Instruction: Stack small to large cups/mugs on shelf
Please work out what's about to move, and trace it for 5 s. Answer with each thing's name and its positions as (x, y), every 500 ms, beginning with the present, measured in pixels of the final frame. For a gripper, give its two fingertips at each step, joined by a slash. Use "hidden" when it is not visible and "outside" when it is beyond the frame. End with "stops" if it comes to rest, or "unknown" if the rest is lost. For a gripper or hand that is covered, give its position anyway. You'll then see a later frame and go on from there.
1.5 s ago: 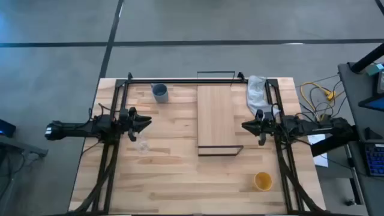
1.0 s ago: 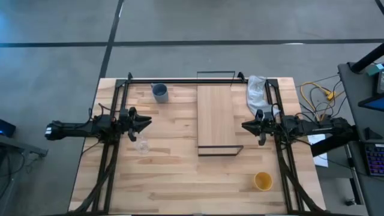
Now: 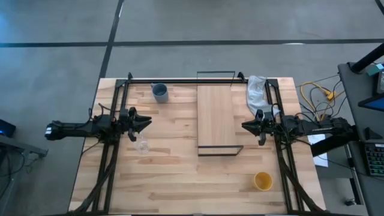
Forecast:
robot's left gripper: (152, 120)/(153, 122) (152, 120)/(153, 123) (151, 116)/(152, 119) (145, 110)/(145, 114) (131, 87)/(132, 92) (135, 89)/(135, 93) (138, 112)/(139, 116) (137, 123)/(138, 127) (136, 129)/(137, 132) (137, 133)/(138, 137) (136, 135)/(138, 139)
robot's right gripper: (242, 125)/(242, 124) (242, 125)/(242, 124) (242, 124)/(242, 124) (253, 110)/(252, 109) (254, 95)/(254, 93) (241, 98)/(241, 95) (231, 104)/(231, 102) (231, 105)/(231, 102) (231, 105)/(231, 103) stops

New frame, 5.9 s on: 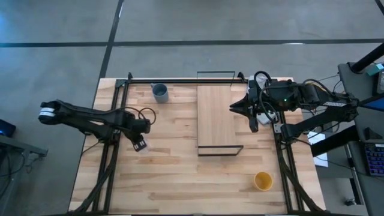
clear plastic cup: (142, 145) (145, 143) (154, 134) (167, 125) (188, 113) (199, 98) (207, 93) (212, 93) stops
robot's left gripper: (140, 137)/(141, 140) (142, 139)/(142, 139) (149, 134)/(149, 134) (165, 115)/(165, 115) (188, 104)/(188, 104) (199, 86)/(199, 86) (209, 87)/(209, 87) (211, 88)/(211, 88) (211, 87)/(211, 87) (210, 89)/(210, 89) (210, 92)/(210, 92)
robot's right gripper: (230, 109)/(230, 107) (230, 109)/(230, 107) (230, 109)/(230, 107) (230, 109)/(230, 107) (230, 109)/(230, 107) (230, 109)/(230, 107) (232, 95)/(233, 93) (232, 94)/(233, 93) (228, 95)/(229, 95) (225, 96)/(226, 96) (223, 96)/(224, 96)

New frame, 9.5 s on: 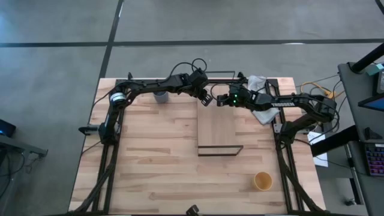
robot's left gripper: (207, 94)/(207, 94) (206, 94)/(206, 94) (211, 92)/(211, 92) (212, 92)/(212, 92) (211, 91)/(211, 91) (212, 90)/(212, 90) (210, 91)/(210, 91) (209, 90)/(209, 90) (209, 90)/(210, 91) (210, 89)/(210, 90) (209, 85)/(211, 87)

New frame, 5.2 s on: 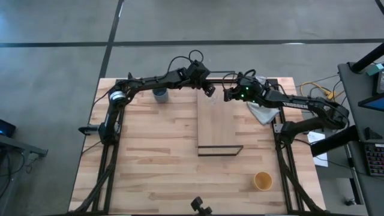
gray mug: (160, 93) (160, 93) (160, 93) (160, 93) (160, 93) (160, 93) (160, 93) (160, 93) (162, 93) (166, 94) (171, 96)
robot's left gripper: (211, 82)/(213, 84) (204, 80)/(206, 82) (173, 90)/(175, 92) (166, 94)/(168, 96) (163, 90)/(165, 92) (164, 91)/(166, 93) (163, 92)/(165, 94) (164, 92)/(166, 94) (165, 96)/(165, 96) (168, 97)/(168, 97) (175, 100)/(175, 100)
robot's right gripper: (224, 90)/(225, 90) (227, 95)/(228, 95) (228, 110)/(229, 110) stops

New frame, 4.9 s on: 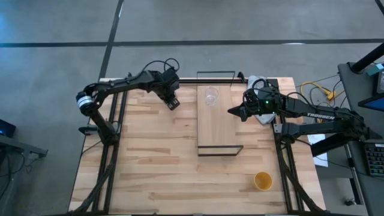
gray mug: (169, 94) (181, 103) (191, 110) (199, 117) (205, 123) (211, 123) stops
robot's left gripper: (173, 99)/(173, 99) (182, 106)/(182, 106) (190, 113)/(190, 114) (199, 120)/(199, 120) (205, 127)/(205, 127) (210, 129)/(210, 129) (210, 129)/(210, 129) (209, 129)/(209, 129) (210, 127)/(210, 127) stops

